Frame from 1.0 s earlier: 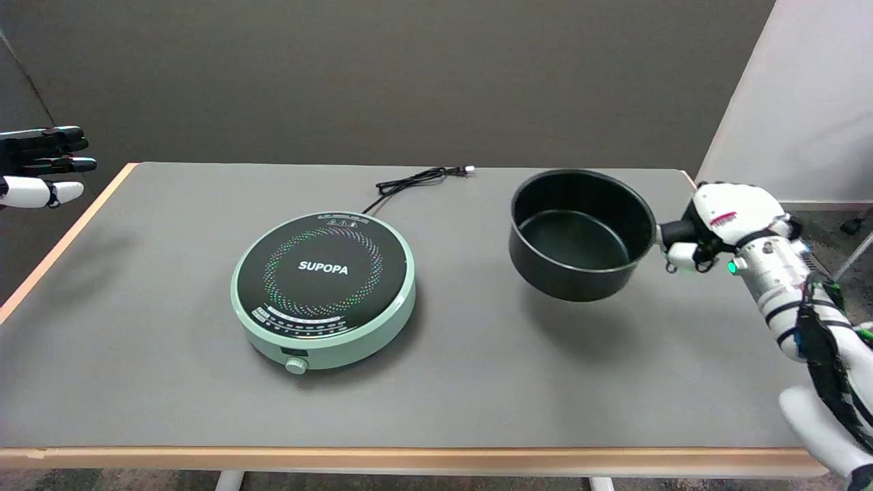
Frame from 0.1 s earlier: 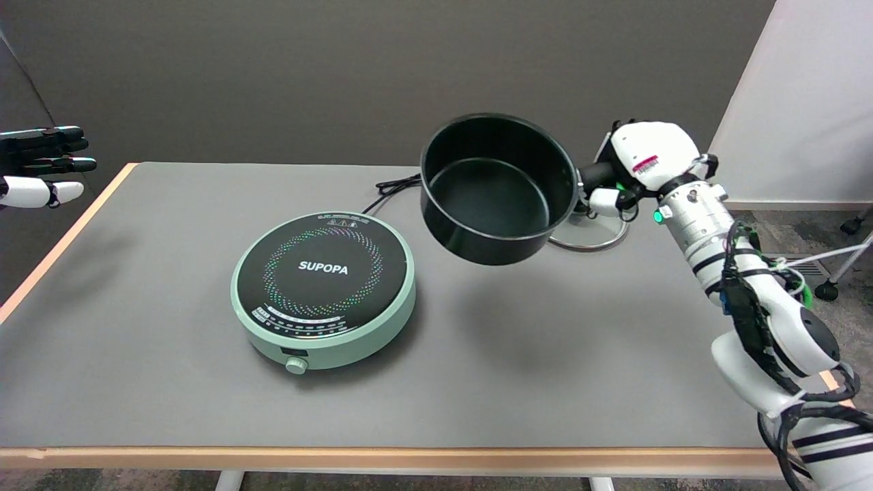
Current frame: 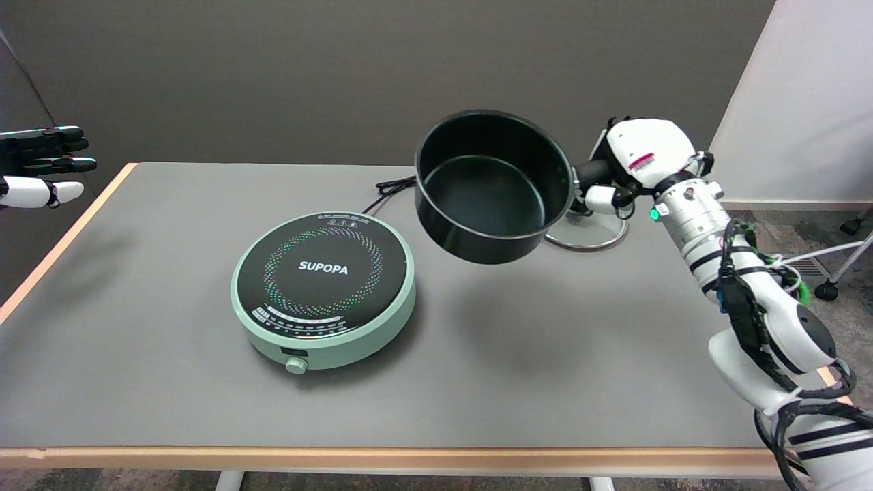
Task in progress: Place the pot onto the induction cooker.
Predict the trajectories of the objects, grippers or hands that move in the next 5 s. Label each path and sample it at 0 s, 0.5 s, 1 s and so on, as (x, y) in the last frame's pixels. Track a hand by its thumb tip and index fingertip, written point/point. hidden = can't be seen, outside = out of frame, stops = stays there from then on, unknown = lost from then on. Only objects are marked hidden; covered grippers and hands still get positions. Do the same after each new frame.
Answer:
black saucepan: (496, 188) (440, 186) (376, 192) (326, 204) (307, 222) (306, 231) (309, 237) (316, 246) stops
right robot hand: (582, 203)/(599, 180) (531, 197)/(545, 175) (469, 198)/(481, 178) (426, 204)/(435, 183) (409, 217)/(416, 196) (405, 223)/(412, 203) (406, 226)/(413, 206) (412, 235)/(416, 214) (416, 246)/(414, 204) (419, 259)/(409, 186) (426, 261)/(406, 156)

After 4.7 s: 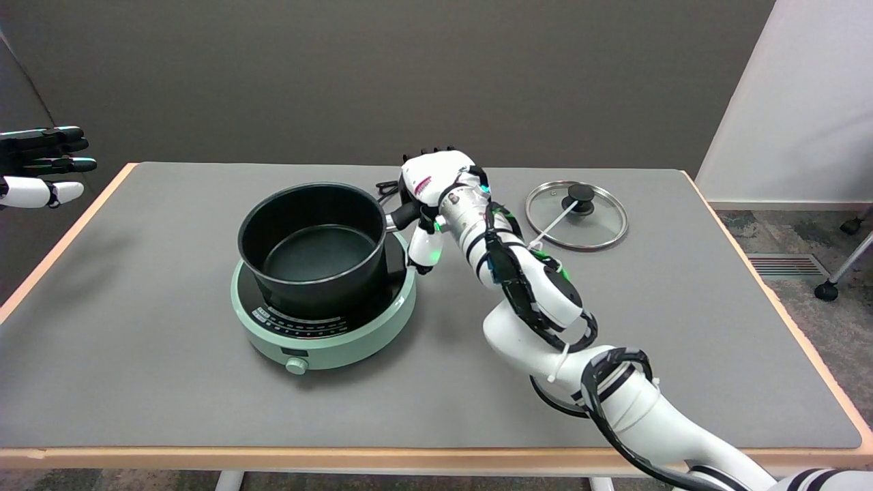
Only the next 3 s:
right robot hand: (420, 265)/(406, 177) (432, 259)/(405, 137) (446, 250)/(411, 98) (477, 226)/(455, 63) (521, 192)/(532, 39) (561, 169)/(596, 41) (593, 150)/(647, 42)

